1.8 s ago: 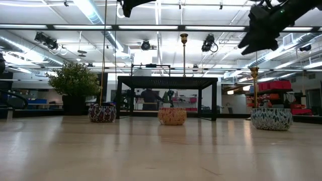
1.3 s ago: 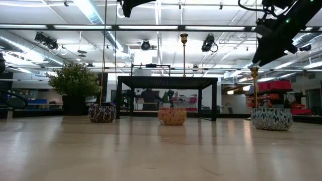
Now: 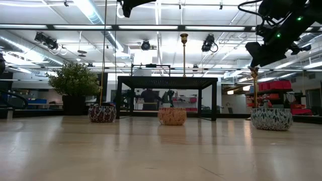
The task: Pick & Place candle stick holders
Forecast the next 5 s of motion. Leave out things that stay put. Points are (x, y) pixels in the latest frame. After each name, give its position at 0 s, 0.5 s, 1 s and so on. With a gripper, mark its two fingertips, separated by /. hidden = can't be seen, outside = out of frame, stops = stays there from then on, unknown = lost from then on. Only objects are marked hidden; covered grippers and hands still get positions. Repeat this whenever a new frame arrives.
gold candlestick holder: (255, 94) (255, 94) (255, 94) (255, 94) (255, 94) (254, 94) (251, 89) (239, 68) (231, 51) (222, 44) (214, 40)
robot's right gripper: (251, 67)/(260, 66) (249, 70)/(258, 69) (246, 73)/(255, 72) (246, 73)/(255, 72) (247, 73)/(254, 72) (247, 73)/(253, 72) (245, 71)/(251, 70) (236, 46)/(242, 46) (231, 29)/(236, 30) (224, 21)/(228, 23) (219, 17)/(223, 20)

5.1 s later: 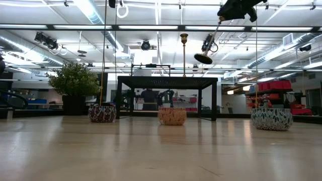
gold candlestick holder: (212, 39) (195, 39) (188, 34) (185, 40) (184, 50) stops
robot's right gripper: (216, 15)/(220, 19) (197, 20)/(200, 24) (188, 7)/(191, 11) (183, 15)/(187, 18) (179, 31)/(183, 33) (182, 33)/(186, 35) (182, 33)/(185, 34) (181, 32)/(184, 34) (181, 32)/(185, 34) stops

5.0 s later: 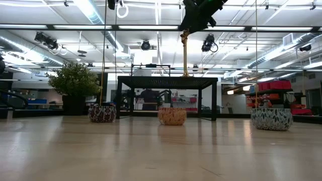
robot's right gripper: (180, 30)/(187, 33) (193, 19)/(200, 24) (211, 15)/(216, 23) (220, 13)/(222, 24) (218, 13)/(220, 25) (224, 25)/(224, 38) (227, 25)/(225, 38) (241, 44)/(235, 56) (249, 53)/(242, 66) (250, 51)/(242, 65) (251, 60)/(243, 71)

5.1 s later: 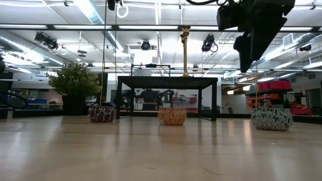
white and blue mosaic candle holder: (272, 119) (272, 119) (272, 119) (272, 119) (272, 119) (272, 119) (261, 113) (233, 97) (206, 82) (188, 70) (177, 60)
robot's right gripper: (252, 63)/(243, 73) (263, 66)/(247, 76) (273, 91)/(251, 95) (282, 119)/(259, 117) (280, 124)/(257, 122) (278, 123)/(258, 122) (276, 118)/(255, 118) (228, 88)/(216, 90) (200, 71)/(193, 75) (177, 79)/(174, 81) (172, 57)/(169, 61)

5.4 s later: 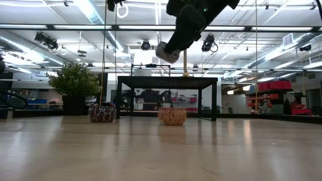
white and blue mosaic candle holder: (168, 52) (164, 72) (156, 93) (153, 106) (152, 106) (151, 111) (149, 115) stops
robot's left gripper: outside outside outside outside outside outside outside (129, 23)/(131, 17) (117, 46)/(117, 35) (112, 63)/(111, 55) (103, 80)/(98, 74)
robot's right gripper: (165, 52)/(165, 56) (159, 70)/(162, 73) (150, 93)/(155, 93) (148, 107)/(154, 106) (147, 107)/(153, 107) (147, 107)/(154, 107) (148, 79)/(154, 84) (164, 29)/(169, 38) (173, 10)/(179, 20) (174, 7)/(180, 18) (177, 6)/(183, 16)

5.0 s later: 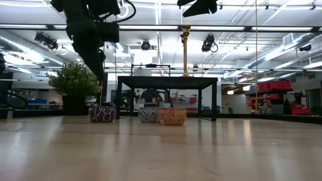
dark purple mosaic candle holder: (102, 114) (102, 114) (102, 114) (102, 114) (102, 114) (103, 114) (106, 105) (123, 79) (134, 62) (136, 61) (137, 60)
robot's left gripper: (103, 80)/(98, 74) (103, 94)/(97, 91) (104, 98)/(97, 94) (105, 112)/(95, 112) (106, 115)/(97, 116) (106, 115)/(99, 115) (108, 108)/(101, 106) (132, 75)/(128, 73) (136, 60)/(136, 58) (132, 62)/(135, 61) (138, 63)/(143, 62)
robot's right gripper: (177, 6)/(183, 16) (178, 7)/(184, 17) (178, 7)/(184, 17) (179, 9)/(185, 19) (180, 12)/(186, 20) (180, 12)/(186, 20) (180, 12)/(186, 20) (180, 12)/(186, 20) (180, 12)/(186, 20) (185, 14)/(190, 22) outside/(203, 7)

